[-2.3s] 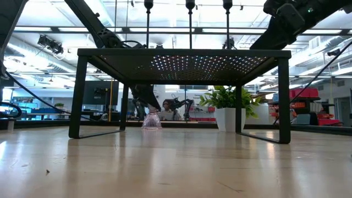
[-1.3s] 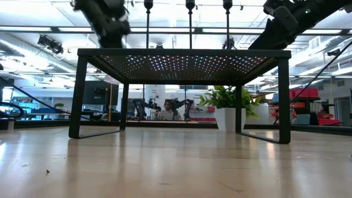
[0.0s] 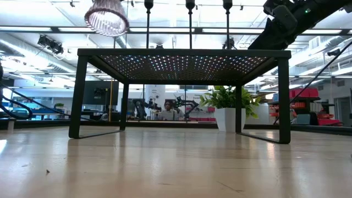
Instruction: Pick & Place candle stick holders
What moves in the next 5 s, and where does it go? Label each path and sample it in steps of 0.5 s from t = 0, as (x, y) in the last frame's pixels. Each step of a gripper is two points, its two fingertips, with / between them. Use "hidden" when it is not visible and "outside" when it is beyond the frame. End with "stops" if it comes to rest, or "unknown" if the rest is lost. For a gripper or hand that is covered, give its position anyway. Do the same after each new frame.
pink ribbed glass candlestick holder: (107, 11) (140, 19) (173, 27) (183, 32) (180, 32) (181, 30) stops
robot's left gripper: outside (153, 1)/outside (178, 15)/(178, 2) (191, 27)/(193, 15) (192, 28)/(195, 7) (202, 11)/outside outside outside outside stops
robot's right gripper: (248, 50)/(250, 56) (247, 50)/(250, 56) (247, 50)/(250, 55) (247, 49)/(249, 55) (247, 49)/(250, 55) (248, 48)/(249, 55) (252, 43)/(250, 54) outside/(303, 23) outside outside outside

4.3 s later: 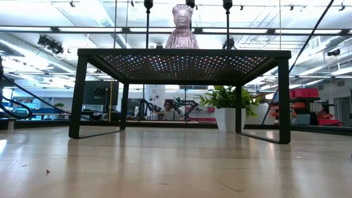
green ribbed glass candlestick holder: hidden hidden hidden hidden (341, 28) (303, 29) (265, 30) (238, 30) stops
robot's right gripper: outside outside outside outside outside outside (234, 2)/(234, 10) (228, 25)/(229, 32) (228, 21)/(230, 37) (227, 16)/(229, 37) (244, 6)/(243, 27)

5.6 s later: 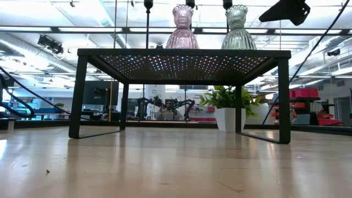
pink ribbed glass candlestick holder: hidden hidden hidden hidden hidden hidden (12, 23) (103, 0) (128, 13) (134, 23) (130, 27)
robot's left gripper: outside outside outside outside outside outside outside outside (133, 2)/outside (140, 27)/(144, 25) (140, 24)/(143, 21)

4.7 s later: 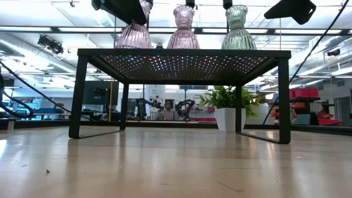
pink ribbed glass candlestick holder: (136, 27) (126, 27) (116, 26) (128, 28) (139, 31) (135, 31) (135, 31) (136, 32) stops
robot's left gripper: (140, 28)/(144, 25) (137, 16)/(140, 13) (119, 26)/(122, 21) (128, 25)/(128, 17) (141, 34)/(142, 27) (139, 33)/(140, 25) (139, 35)/(141, 27) (139, 37)/(141, 23) (132, 20)/(132, 2) (120, 9)/outside (120, 9)/outside
robot's right gripper: outside/(267, 16) outside/(267, 17) outside/(268, 18) outside/(266, 17) outside/(266, 18) outside/(266, 18) outside/(266, 18) outside/(266, 18) outside/(266, 18) outside/(264, 13) outside/(263, 2)

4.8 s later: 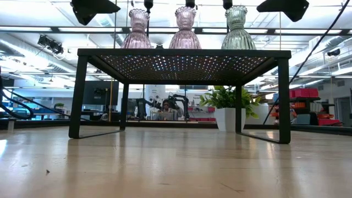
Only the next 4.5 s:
robot's left gripper: (119, 9)/outside (115, 7)/outside (89, 30)/(82, 10) (90, 54)/(86, 38) (91, 62)/(89, 48) stops
robot's right gripper: outside/(261, 10) outside outside (284, 25)/(275, 49) (280, 33)/(273, 55) stops

